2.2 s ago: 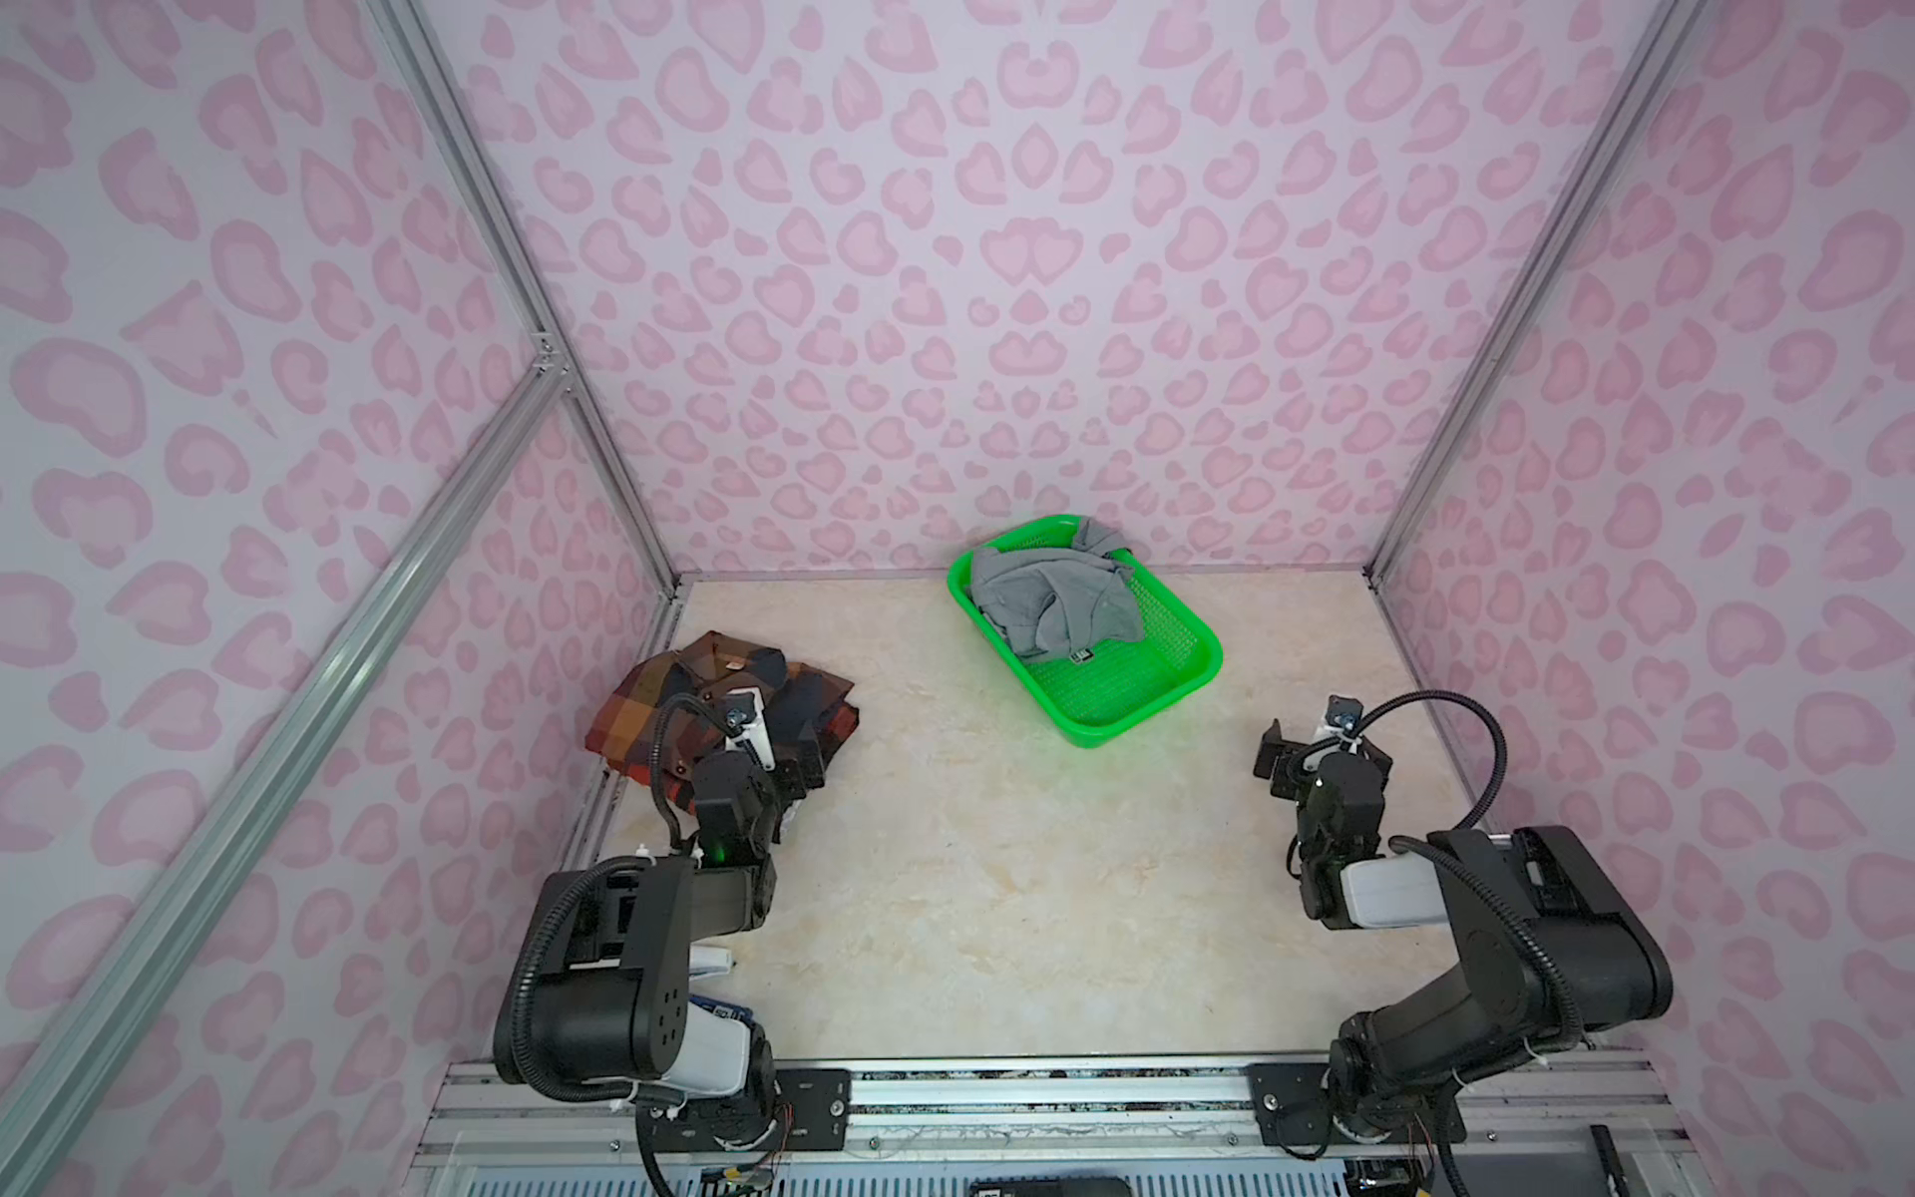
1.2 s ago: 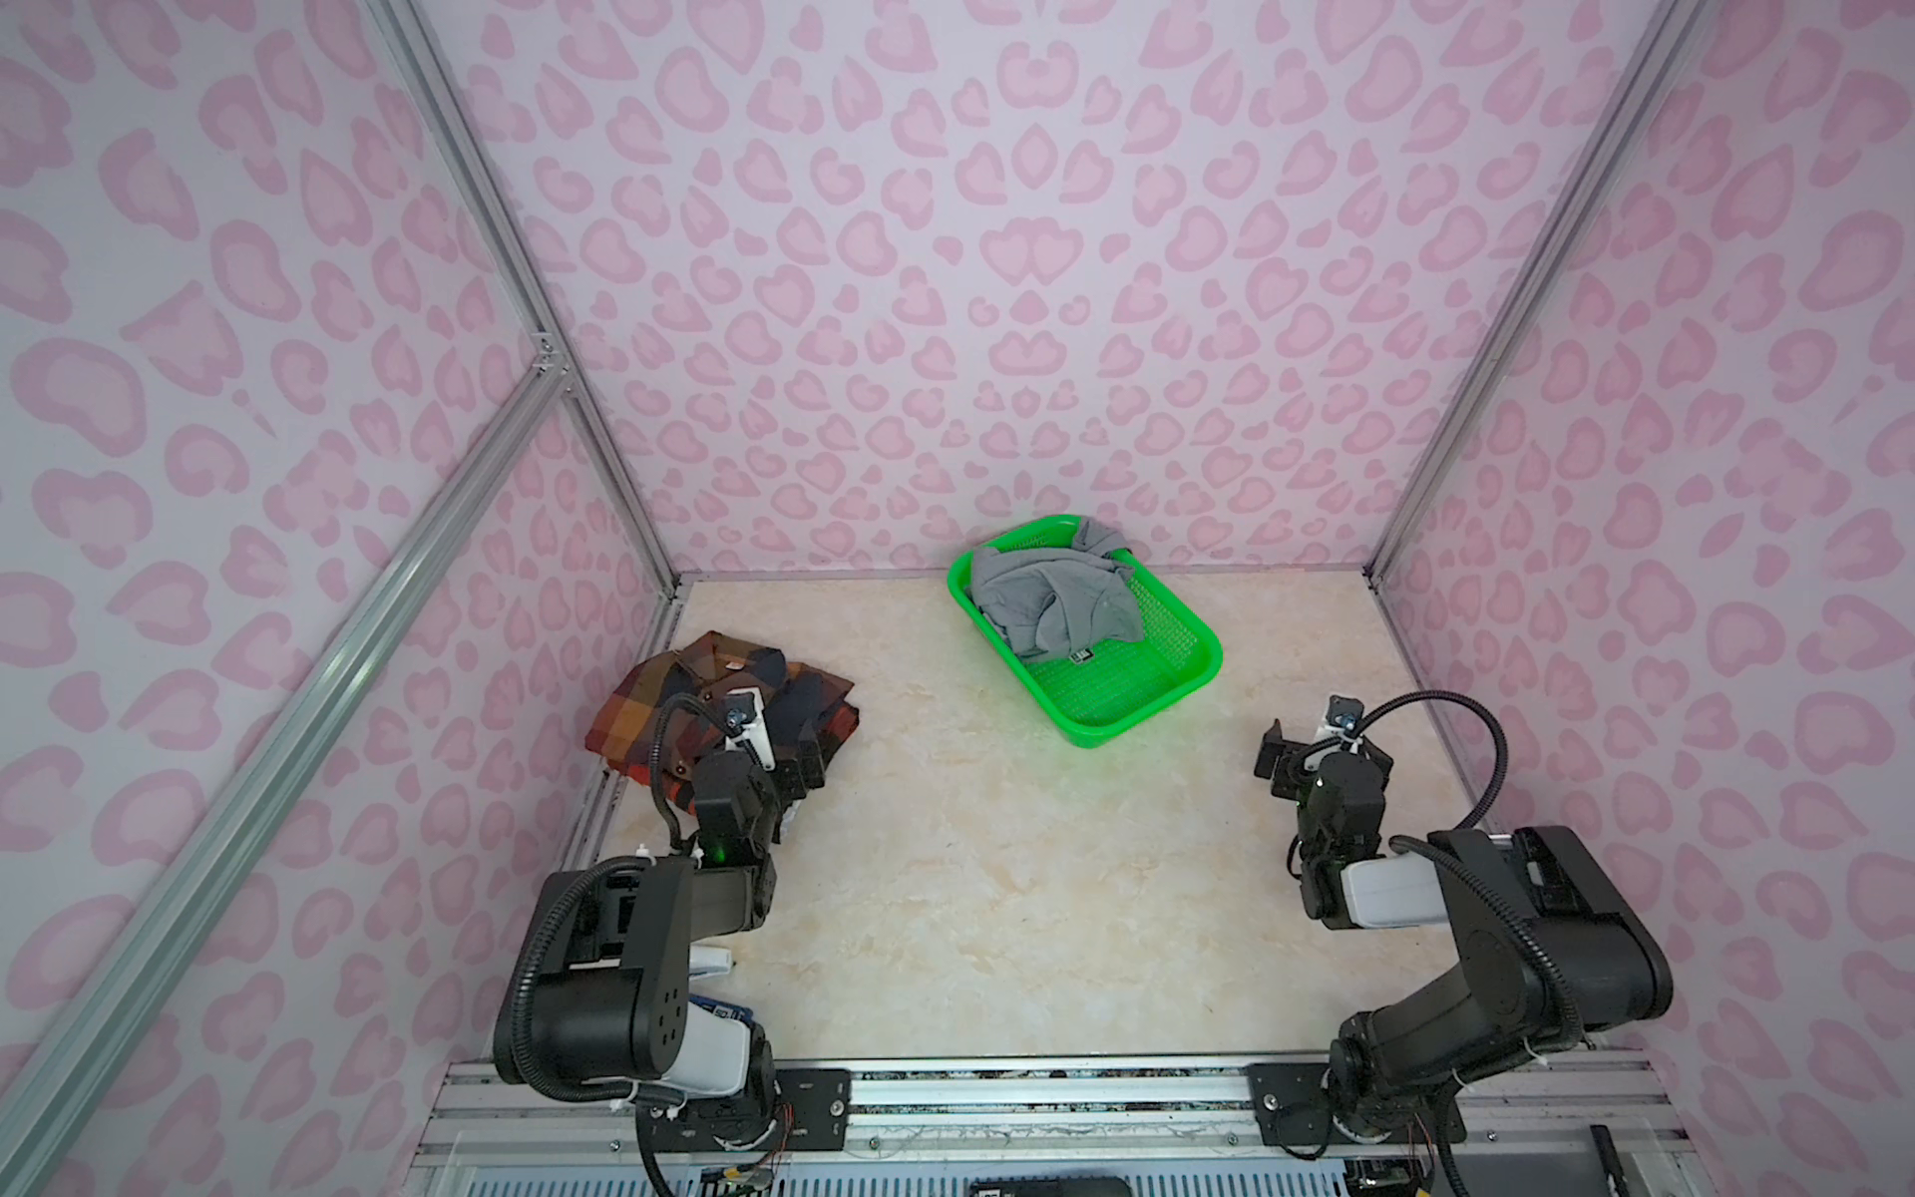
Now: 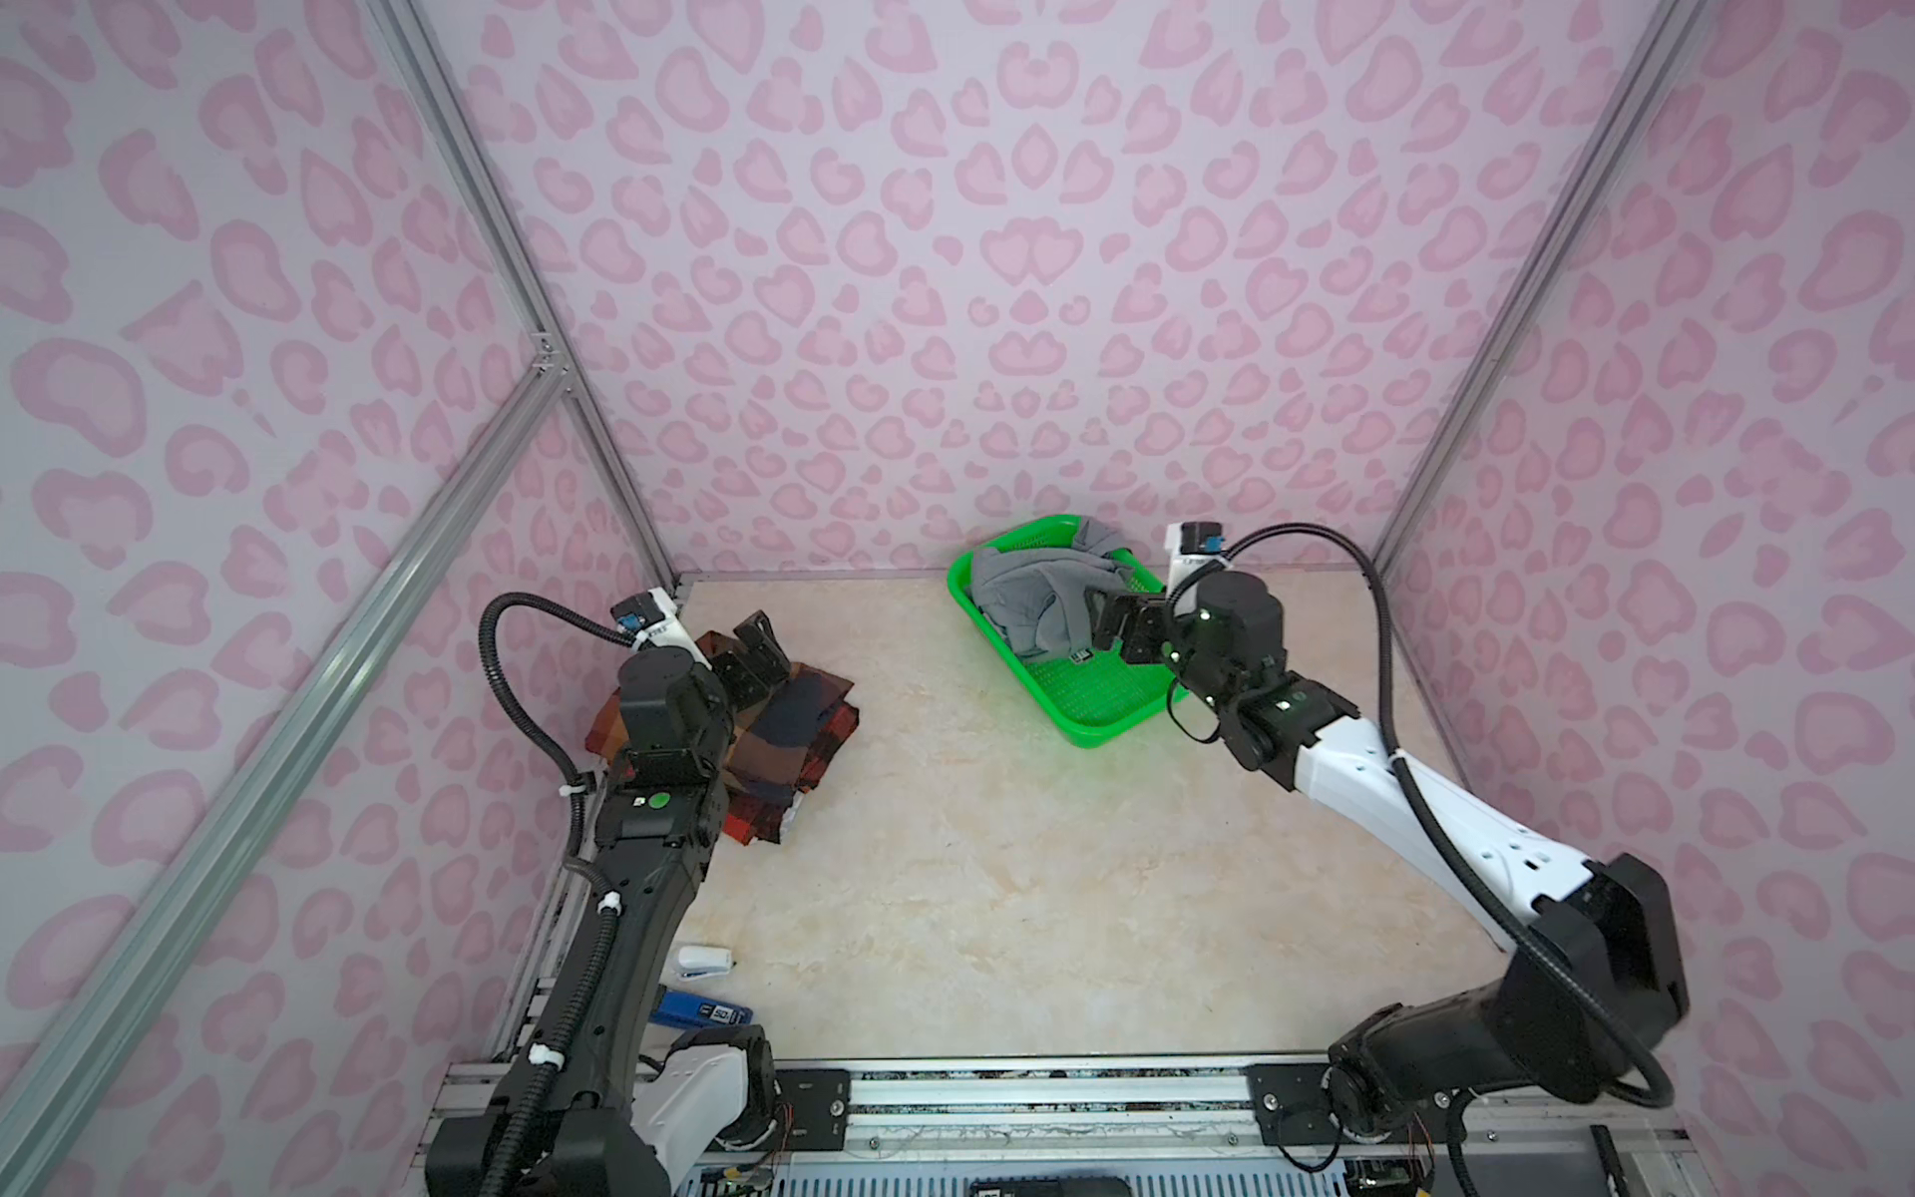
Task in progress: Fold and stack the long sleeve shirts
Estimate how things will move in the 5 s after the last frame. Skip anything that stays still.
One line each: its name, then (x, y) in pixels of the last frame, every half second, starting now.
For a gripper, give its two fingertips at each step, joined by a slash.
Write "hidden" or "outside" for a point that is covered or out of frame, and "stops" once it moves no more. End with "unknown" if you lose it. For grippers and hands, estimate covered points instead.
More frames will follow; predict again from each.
green plastic basket: (1086, 628) (1113, 631) (1140, 634) (1243, 655) (1329, 664) (1348, 659) stops
grey long sleeve shirt: (1056, 596) (1083, 593) (1111, 590) (1242, 609) (1331, 615) (1341, 615) (1334, 619) (1325, 622) (1339, 575) (1359, 515) (1026, 509)
robot's left gripper: (693, 652)/(762, 616) (699, 702)/(766, 661) (704, 708)/(770, 667) (706, 710)/(773, 669) (711, 710)/(777, 670) (709, 709)/(776, 668) (697, 715)/(764, 672) (693, 747)/(763, 704) (700, 745)/(769, 704) (726, 725)/(794, 694) (716, 714)/(790, 694)
robot's right gripper: (1090, 588)/(1160, 590) (991, 663)/(1049, 645) (1062, 700)/(1085, 692) (1160, 703)/(1168, 702) (1222, 691)/(1236, 690) (1253, 677)/(1289, 674) (1298, 644)/(1356, 665) (1302, 646)/(1341, 668) (1326, 625)/(1327, 626) (1358, 484)/(1359, 484) (1072, 499)/(1073, 499)

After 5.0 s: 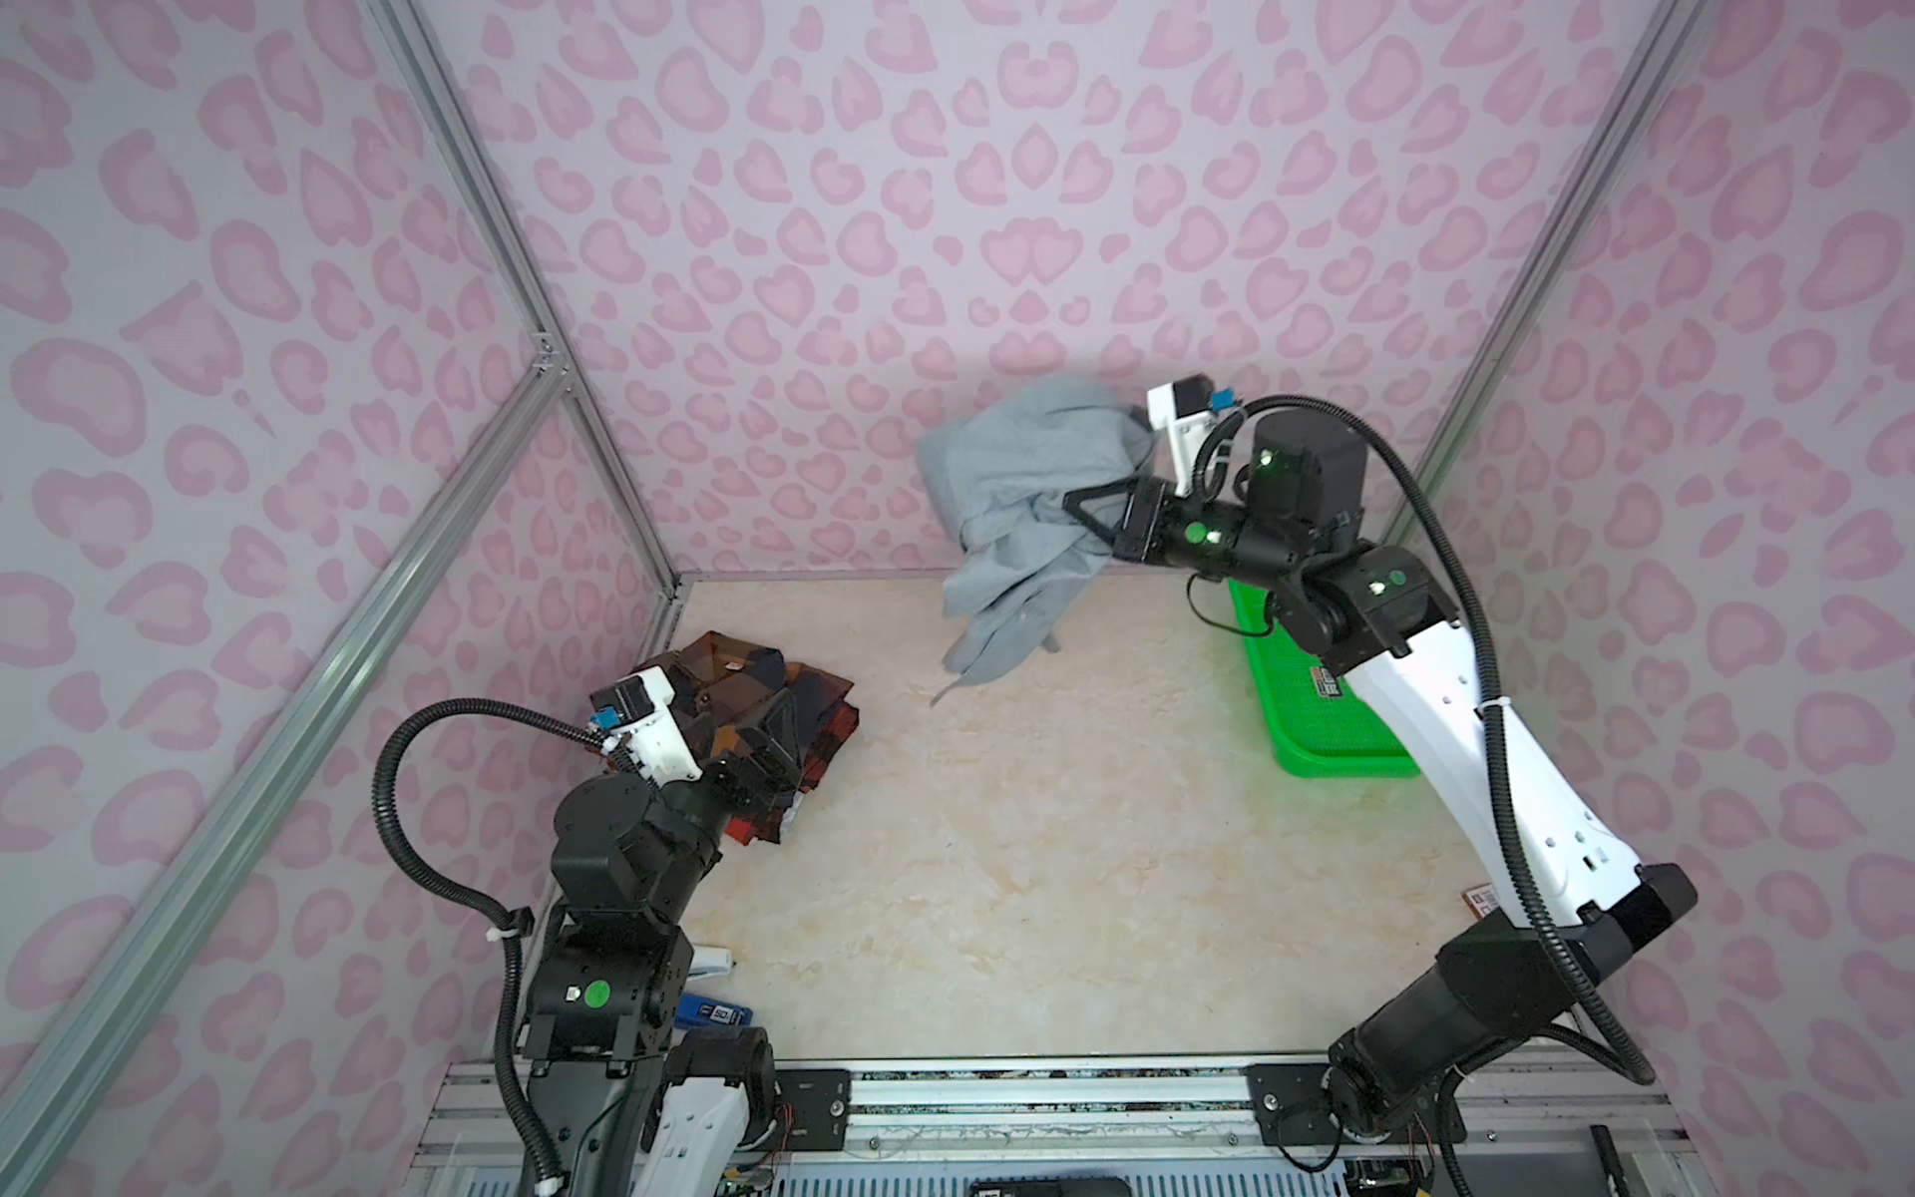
grey long sleeve shirt: (1026, 509) (1002, 778) (999, 778) (999, 778) (1010, 758) (1044, 690) (1106, 626) (1194, 604) (1189, 639) (1155, 682) (1152, 700)
robot's left gripper: (716, 714)/(790, 694) (727, 736)/(802, 716) (692, 753)/(769, 722) (635, 784)/(715, 735) (633, 786)/(713, 735) (689, 755)/(771, 728) (874, 757)/(938, 789) (1002, 741)/(1057, 796) (1028, 740)/(1078, 795) (993, 767)/(1044, 850) (1048, 742)/(1090, 799)
robot's right gripper: (1071, 499)/(1072, 499) (1120, 723)/(1152, 736) (938, 821)/(974, 787) (862, 853)/(892, 809) (890, 791)/(891, 788) (1032, 489)/(1034, 488) (1200, 350)/(1200, 350) (1259, 289)/(1258, 290) (1281, 310)/(1280, 310) (1244, 338)/(1243, 339) (1215, 372)/(1215, 373)

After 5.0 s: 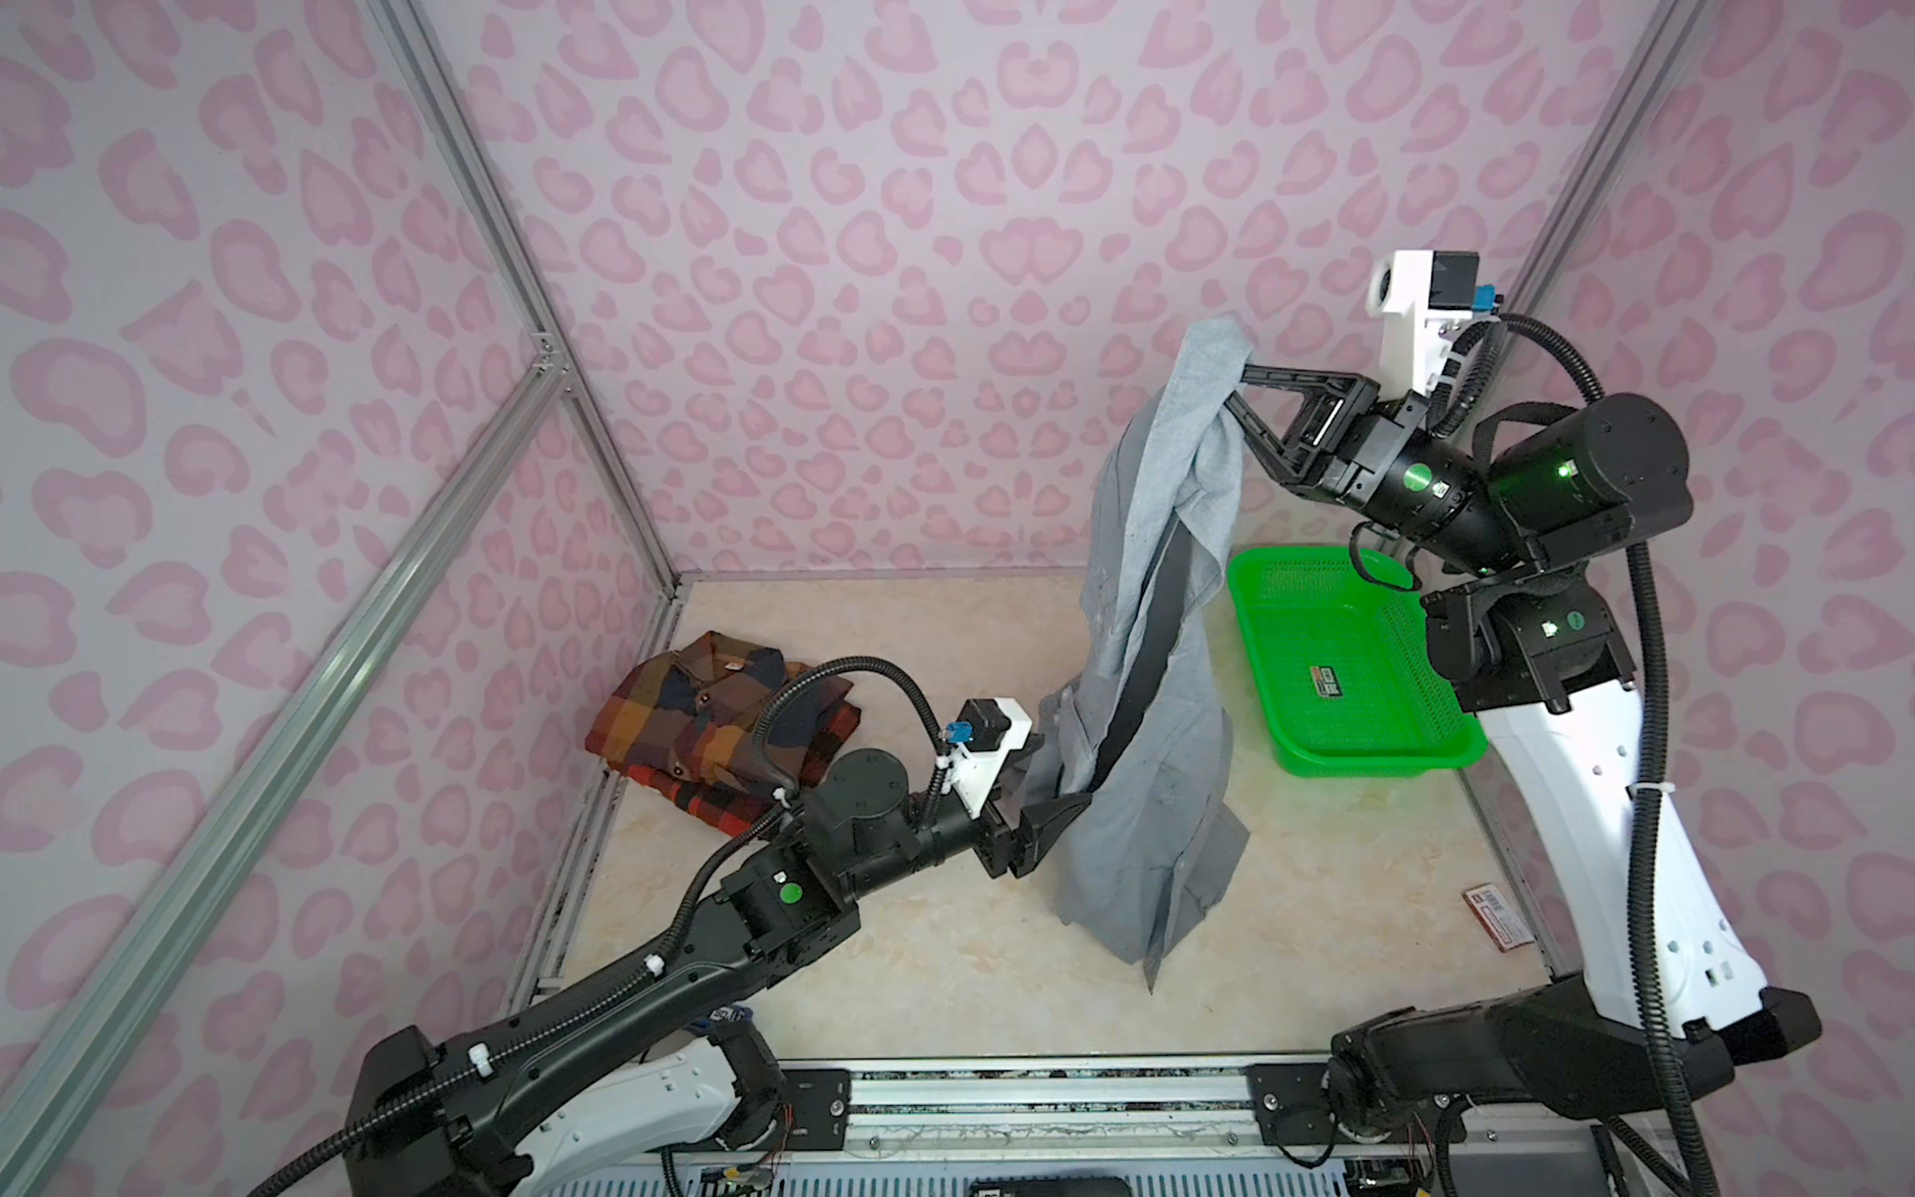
grey long sleeve shirt: (1152, 700) (1149, 727) (1071, 808) (1017, 853) (1017, 868) (1017, 865) (1039, 844) (1129, 777) (1155, 745) (1161, 728) (1165, 731)
robot's left gripper: (1047, 742)/(1090, 799) (1048, 754)/(1051, 757) (1014, 603)/(1017, 606) (1051, 650)/(1053, 654) (1037, 689)/(1039, 693) (1033, 694)/(1034, 698) (944, 668)/(1003, 766) (926, 776)/(989, 843) (978, 802)/(1041, 838) (974, 787)/(1038, 825) (908, 826)/(973, 816)
robot's right gripper: (1215, 372)/(1215, 373) (1235, 408)/(1235, 408) (1297, 481)/(1316, 485) (1118, 675)/(1153, 626) (1049, 749)/(1080, 693) (1025, 715)/(1026, 714) (1094, 658)/(1095, 657) (1214, 582)/(1215, 582) (1250, 547)/(1251, 547) (1258, 524)/(1258, 524) (1266, 516)/(1266, 516)

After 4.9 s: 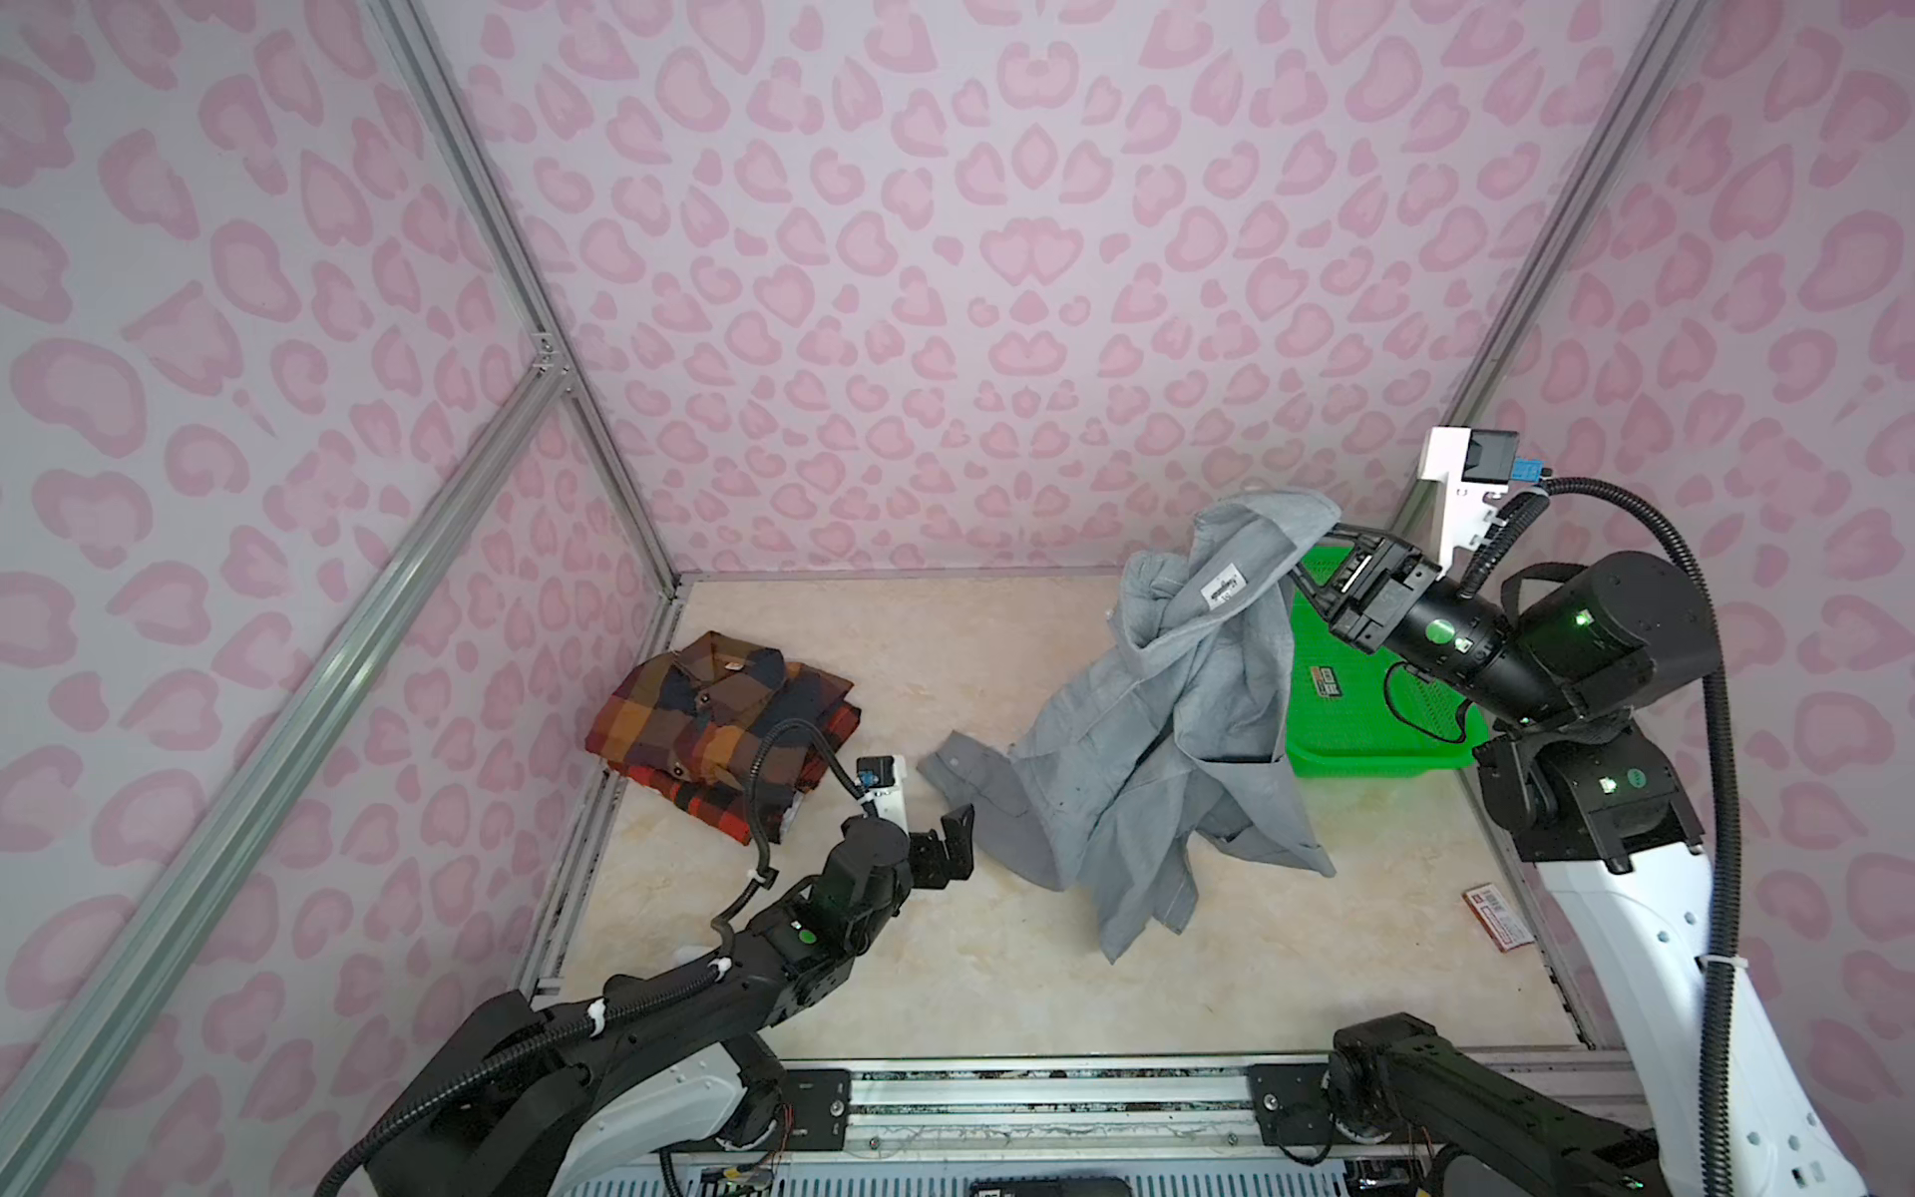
grey long sleeve shirt: (1161, 733) (1182, 724) (1182, 721) (1179, 760) (1137, 800) (1074, 793) (1006, 775) (959, 810) (987, 838) (1019, 839) (1030, 843)
robot's left gripper: (905, 810)/(973, 810) (949, 885)/(1002, 849) (990, 858)/(1014, 838) (950, 790)/(951, 788) (858, 555)/(860, 554) (901, 434)/(903, 434) (845, 468)/(847, 469) (795, 419)/(794, 421) (913, 426)/(913, 427) (1046, 465)/(1045, 467) (1064, 482)/(1063, 484)
robot's right gripper: (1265, 518)/(1265, 517) (1274, 514)/(1274, 514) (1284, 519)/(1284, 519) (1294, 565)/(1295, 565) (1273, 635)/(1298, 647) (1172, 628)/(1207, 614) (1114, 667)/(1151, 639) (1088, 693)/(1119, 644) (1025, 664)/(1016, 598) (995, 638)/(990, 575) (1004, 667)/(978, 619)

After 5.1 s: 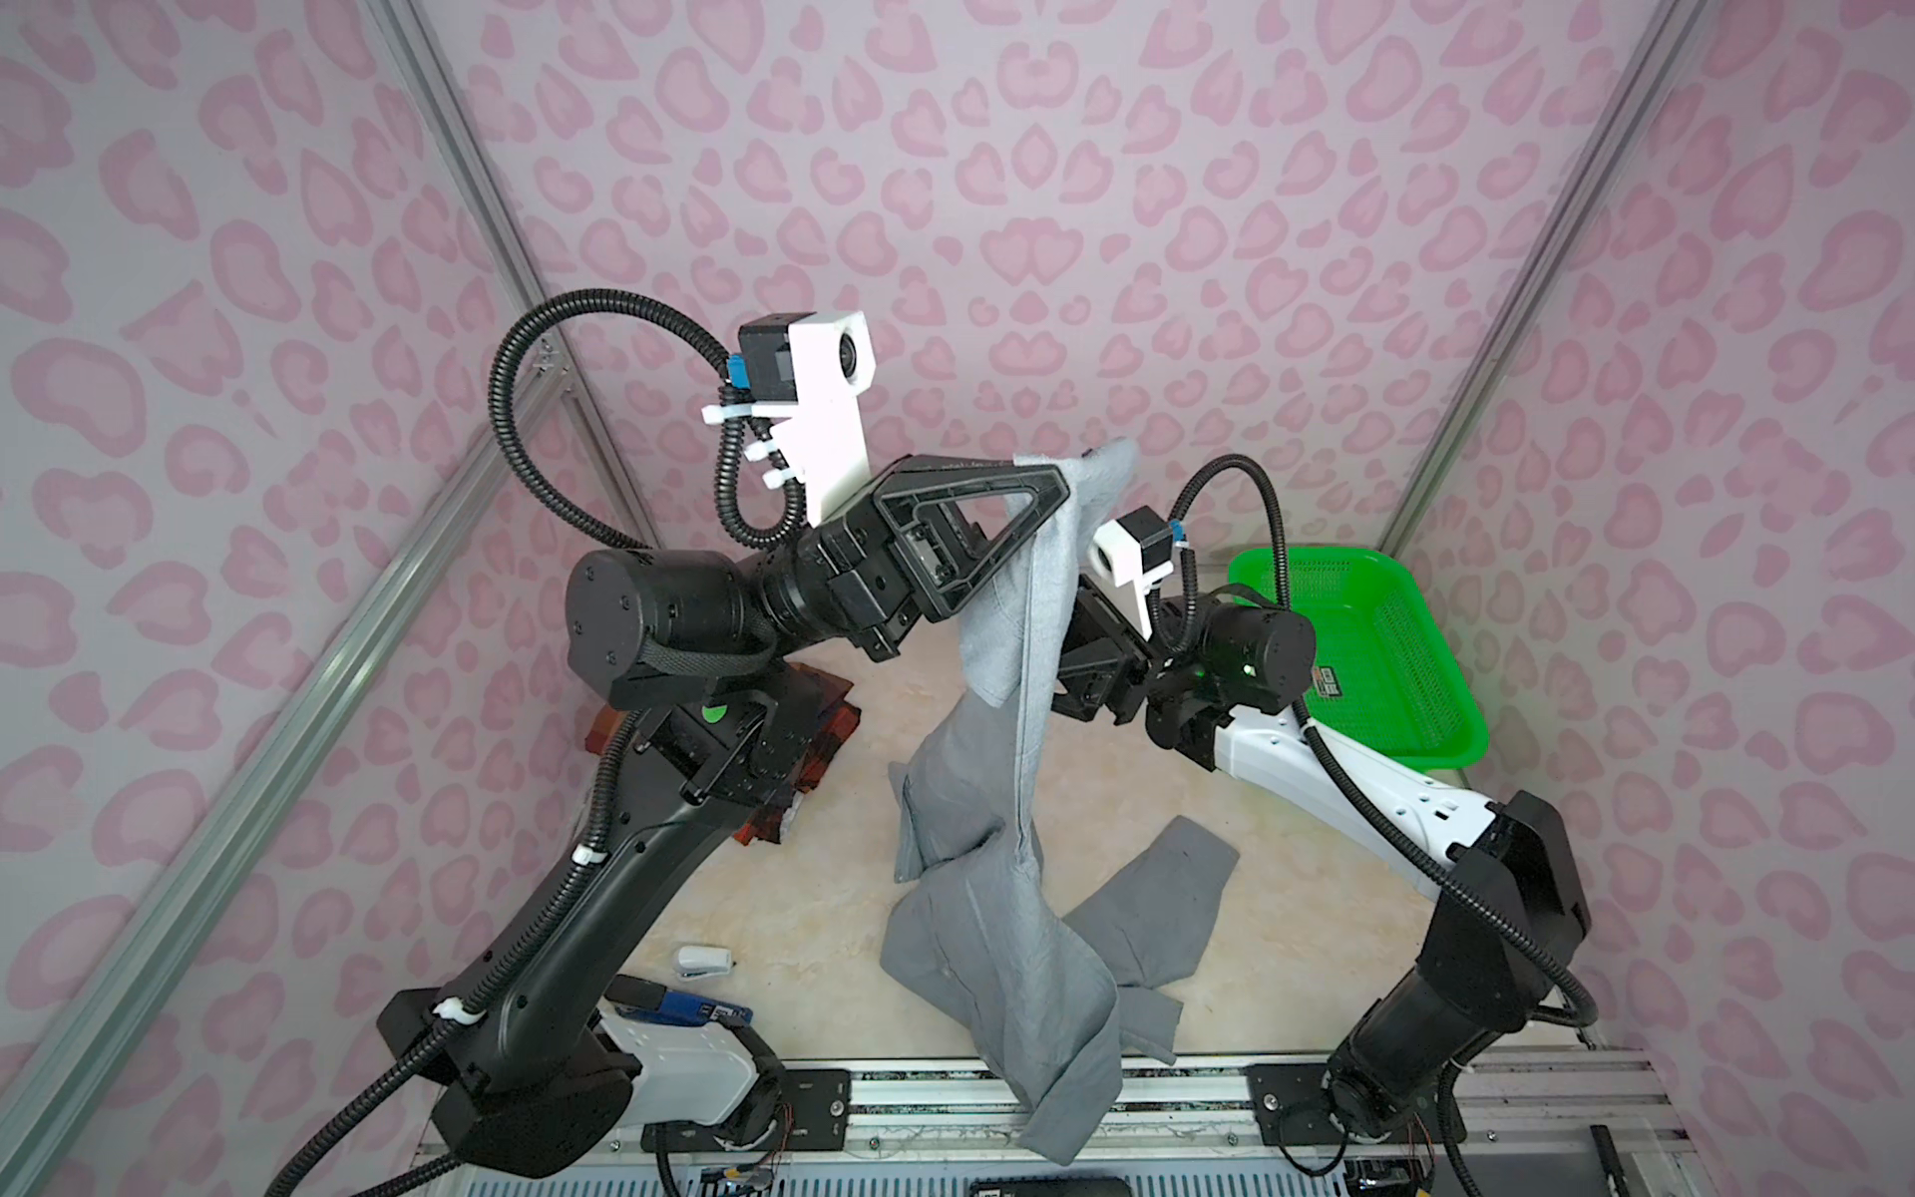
grey long sleeve shirt: (1032, 844) (1077, 784) (1126, 772) (1174, 759) (1201, 747) (1214, 734) (1240, 719) (1241, 727) (1224, 736) (1239, 726) (1249, 720)
robot's left gripper: (1065, 482)/(1064, 484) (1033, 481)/(1027, 507) (1023, 588)/(1072, 654) (1058, 720)/(1108, 778) (1151, 807)/(1219, 876) (1162, 798)/(1240, 840) (1145, 827)/(1146, 828) (1146, 863)/(1215, 930) (1160, 847)/(1209, 909) (1117, 819)/(1119, 820) (1112, 809)/(1146, 837)
robot's right gripper: (1007, 685)/(983, 650) (1158, 528)/(1158, 527) (1260, 470)/(1261, 470) (1288, 446)/(1289, 446) (1280, 447)/(1283, 447) (1319, 450)/(1322, 450) (1353, 444)/(1356, 445) (1344, 426)/(1347, 427) (1363, 426)/(1366, 426) (1388, 432)/(1389, 433) (1407, 434)/(1408, 435)

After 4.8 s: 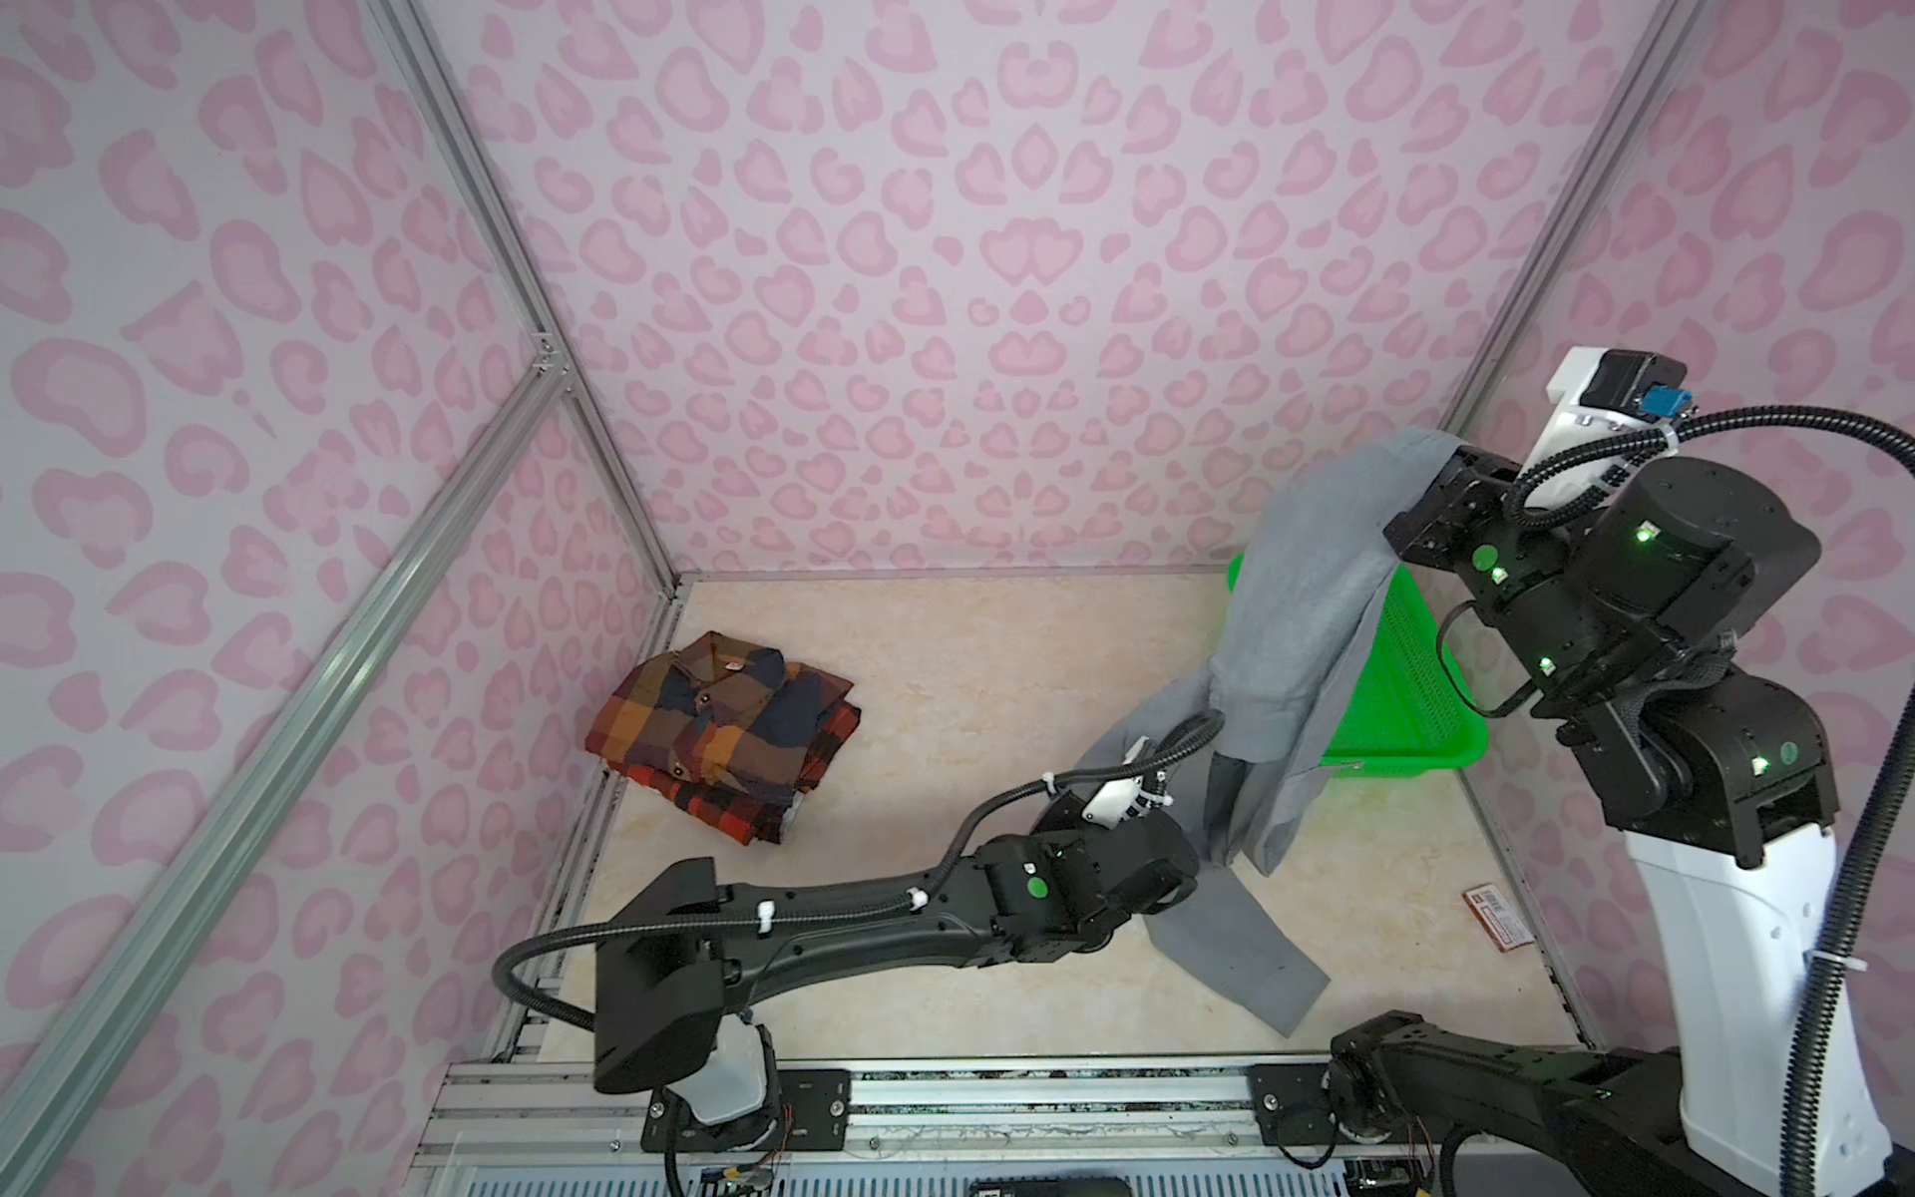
robot's left gripper: (1105, 789)/(1106, 790) (1112, 836)/(1166, 902) (1109, 813)/(1151, 869) (1087, 783)/(1088, 784) (1089, 753)/(1102, 763) (1147, 742)/(1215, 785) (1109, 710)/(1158, 726) (1100, 696)/(1171, 720) (1143, 709)/(1215, 737) (1125, 671)/(1175, 682) (1104, 664)/(1106, 665)
robot's right gripper: (1414, 438)/(1416, 439) (1403, 432)/(1404, 433) (1411, 442)/(1413, 443) (1407, 463)/(1409, 464) (1395, 478)/(1397, 478) (1393, 467)/(1395, 467) (1403, 472)/(1404, 472) (1396, 476)/(1397, 477) (1379, 477)/(1380, 477) stops

